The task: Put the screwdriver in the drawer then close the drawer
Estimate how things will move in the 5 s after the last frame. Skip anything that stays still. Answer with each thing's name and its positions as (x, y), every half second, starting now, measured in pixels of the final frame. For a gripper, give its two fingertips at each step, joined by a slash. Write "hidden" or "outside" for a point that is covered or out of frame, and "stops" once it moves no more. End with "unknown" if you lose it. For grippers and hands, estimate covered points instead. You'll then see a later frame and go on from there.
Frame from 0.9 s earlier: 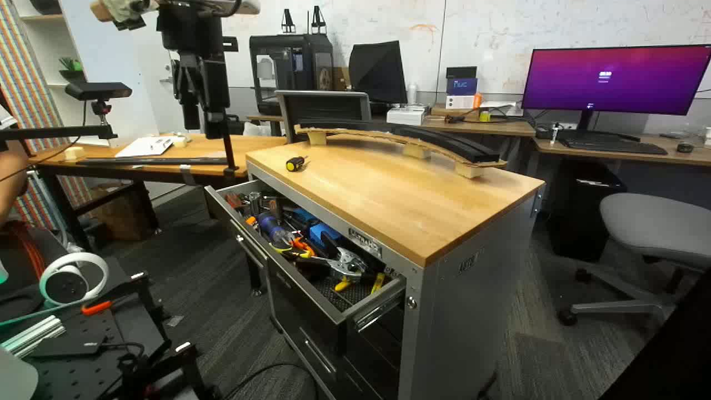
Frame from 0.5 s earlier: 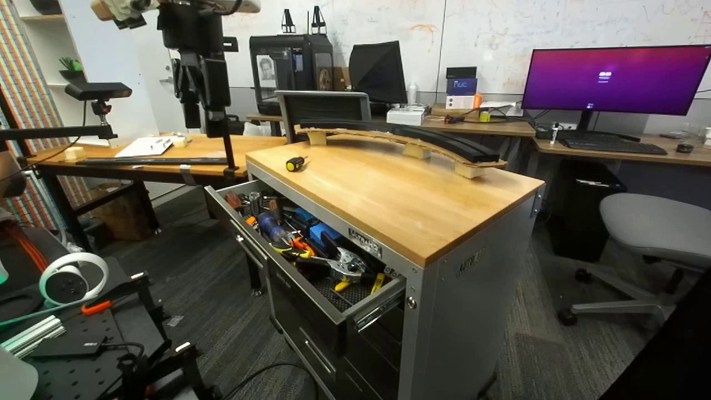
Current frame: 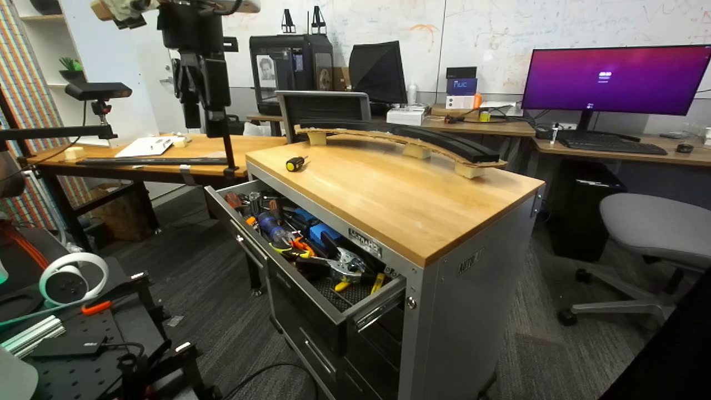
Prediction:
black and yellow screwdriver: (297, 163) (297, 163) (297, 163) (294, 163) (285, 163) (276, 162) (270, 174) (267, 195) (265, 206) (265, 206) (277, 204)
gripper: (216, 138)/(196, 130) (216, 138)/(196, 130) (221, 152)/(202, 137) (249, 160)/(229, 147) (297, 154)/(272, 149) (302, 169)/(279, 164) (275, 172)/(261, 166) (277, 174)/(263, 167) (228, 204)/(225, 202) (219, 238)/(218, 236) (244, 233)/(242, 233)

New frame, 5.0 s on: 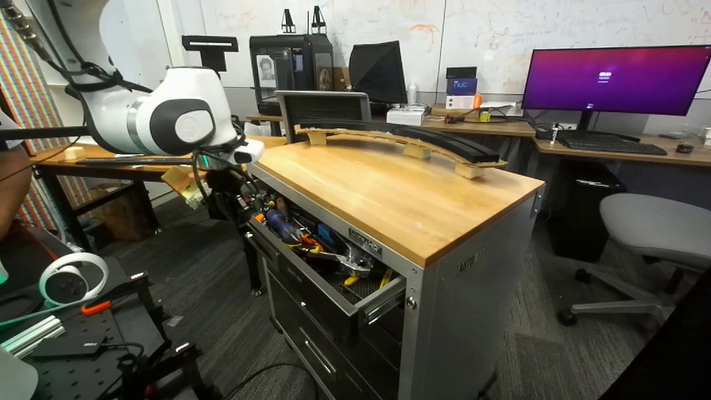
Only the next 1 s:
black metal tool drawer: (314, 249) (331, 243) (343, 238)
gripper: (244, 233)/(242, 233) (265, 221)/(264, 220) (282, 204)/(279, 203)

